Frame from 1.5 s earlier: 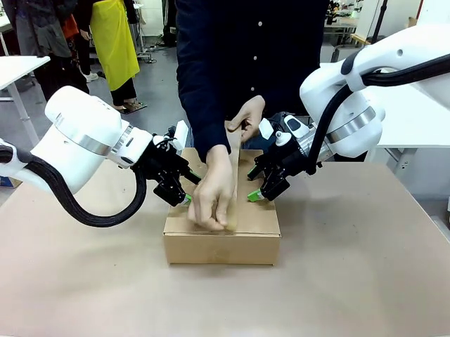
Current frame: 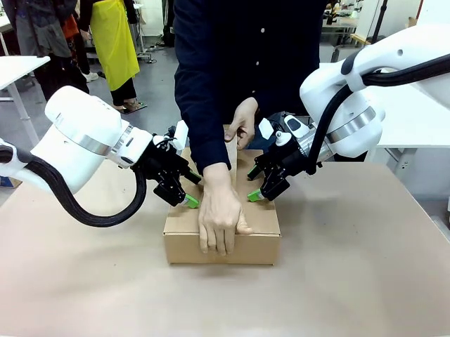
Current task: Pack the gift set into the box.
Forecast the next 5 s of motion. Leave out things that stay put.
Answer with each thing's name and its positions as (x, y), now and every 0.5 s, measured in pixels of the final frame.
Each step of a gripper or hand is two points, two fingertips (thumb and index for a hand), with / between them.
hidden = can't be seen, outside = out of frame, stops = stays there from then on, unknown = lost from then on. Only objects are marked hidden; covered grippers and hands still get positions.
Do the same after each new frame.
hand on the left: (252, 231)/(230, 253) (252, 197)/(234, 235) (251, 174)/(232, 207) (252, 164)/(231, 195) (248, 163)/(231, 195) (247, 161)/(231, 191) (241, 138)/(229, 164) (234, 148)/(225, 163) outside outside outside
hand on the right: (226, 139)/(235, 141) (226, 141)/(235, 143) (225, 134)/(233, 140) (226, 128)/(233, 134) (228, 132)/(232, 138) (227, 139)/(231, 146) (230, 142)/(234, 151) (245, 141)/(252, 147) outside outside (270, 163)/(276, 173)
robot's left gripper: (197, 205)/(200, 182) (197, 205)/(200, 182) (197, 206)/(200, 182) (197, 206)/(200, 182) (197, 206)/(200, 182) (197, 206)/(200, 182) (197, 206)/(200, 182) (197, 206)/(200, 182) (197, 206)/(200, 182) (197, 206)/(200, 182) (130, 171)/(151, 151)
robot's right gripper: (245, 181)/(248, 199) (245, 181)/(248, 199) (245, 181)/(248, 199) (245, 181)/(248, 200) (245, 181)/(248, 200) (245, 181)/(248, 200) (245, 181)/(248, 199) (245, 181)/(248, 199) (245, 181)/(248, 199) (245, 181)/(248, 199) (304, 145)/(321, 156)

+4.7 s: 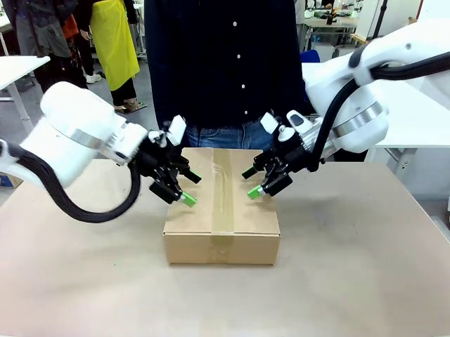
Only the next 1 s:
robot's left gripper: (193, 202)/(199, 179) (57, 169)/(88, 155) (37, 193)/(61, 187)
robot's right gripper: (245, 175)/(250, 192) (371, 152)/(394, 157) (410, 181)/(418, 178)

